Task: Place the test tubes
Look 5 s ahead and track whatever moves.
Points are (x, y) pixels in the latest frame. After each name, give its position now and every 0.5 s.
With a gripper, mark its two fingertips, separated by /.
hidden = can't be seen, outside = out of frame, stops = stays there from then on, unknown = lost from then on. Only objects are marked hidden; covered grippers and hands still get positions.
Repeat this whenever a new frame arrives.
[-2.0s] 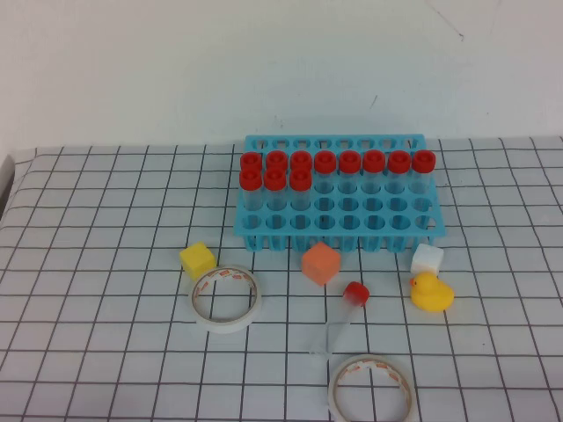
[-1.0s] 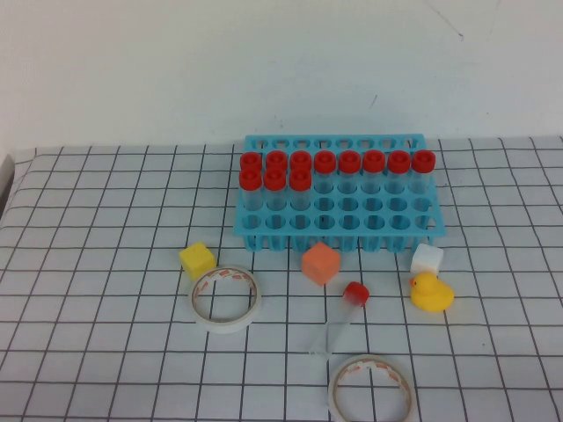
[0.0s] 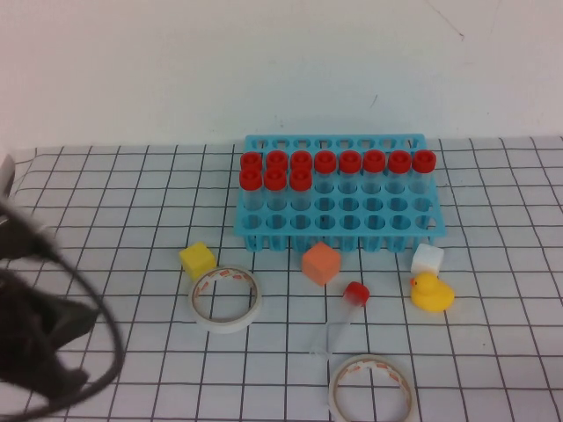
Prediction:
clear test tube with red cap: (340, 320) (340, 320) (340, 320) (340, 320) (340, 320) (338, 320) (347, 290) (305, 294) (268, 263) (315, 224) (350, 238)
left gripper: (77, 306)/(97, 315) (203, 307)/(229, 321) (292, 324)/(325, 338) (312, 331)/(348, 343) (316, 332)/(349, 343) (319, 334)/(341, 343) (316, 305)/(333, 316) (268, 320)/(292, 342) (243, 301)/(278, 311) (300, 257)/(336, 268) (338, 271)/(373, 285)

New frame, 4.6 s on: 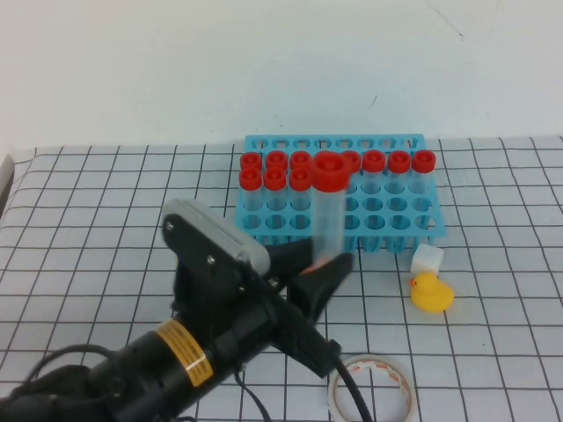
clear test tube with red cap: (328, 216) (355, 244) (382, 271) (385, 268) (386, 266) (384, 265) (381, 264) (380, 262) (382, 261) (384, 260) (386, 257)
left gripper: (315, 247)/(351, 260) (344, 276)/(378, 291) (373, 306)/(406, 323) (373, 304)/(407, 320) (371, 300)/(407, 318) (361, 292)/(397, 316) (352, 284)/(387, 315) (305, 290)/(337, 322) (202, 318)/(228, 342) (99, 345)/(118, 362) (53, 374)/(68, 385)
right gripper: outside outside (348, 254)/(365, 201) (349, 260)/(372, 203) (351, 263)/(377, 206) (353, 257)/(374, 211) (356, 251)/(372, 216) (358, 246)/(371, 218) (360, 244)/(374, 216) (361, 242)/(377, 215) (363, 238)/(379, 211)

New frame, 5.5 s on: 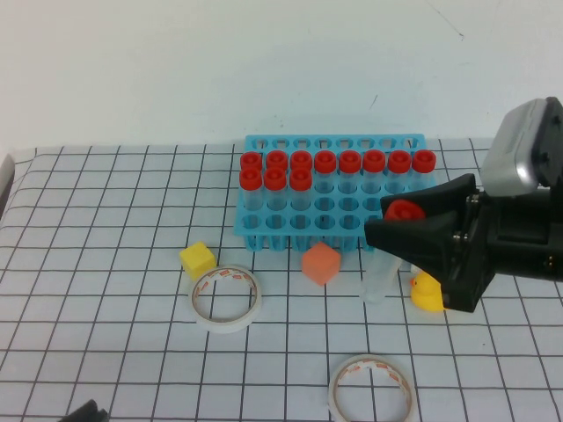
clear test tube with red cap: (389, 251) (409, 228) (378, 187) (341, 175) (331, 185) (330, 186) (330, 190) (329, 191) (328, 193) (326, 196) (326, 198)
right gripper: (365, 231)/(382, 206) (383, 207)/(403, 182) (360, 164)/(382, 150) (324, 152)/(346, 143) (310, 164)/(333, 156) (309, 164)/(333, 157) (311, 171)/(334, 164) (310, 172)/(334, 165) (311, 172)/(336, 165) (319, 160)/(349, 151) (344, 111)/(371, 104)

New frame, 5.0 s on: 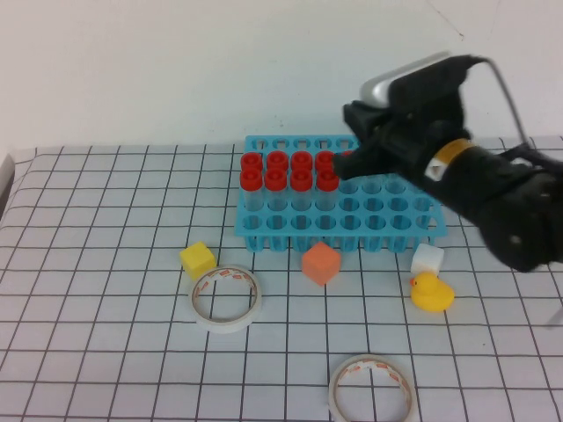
right gripper: (344, 111)/(371, 104) (486, 145)/(496, 128) outside outside outside outside outside outside outside outside outside

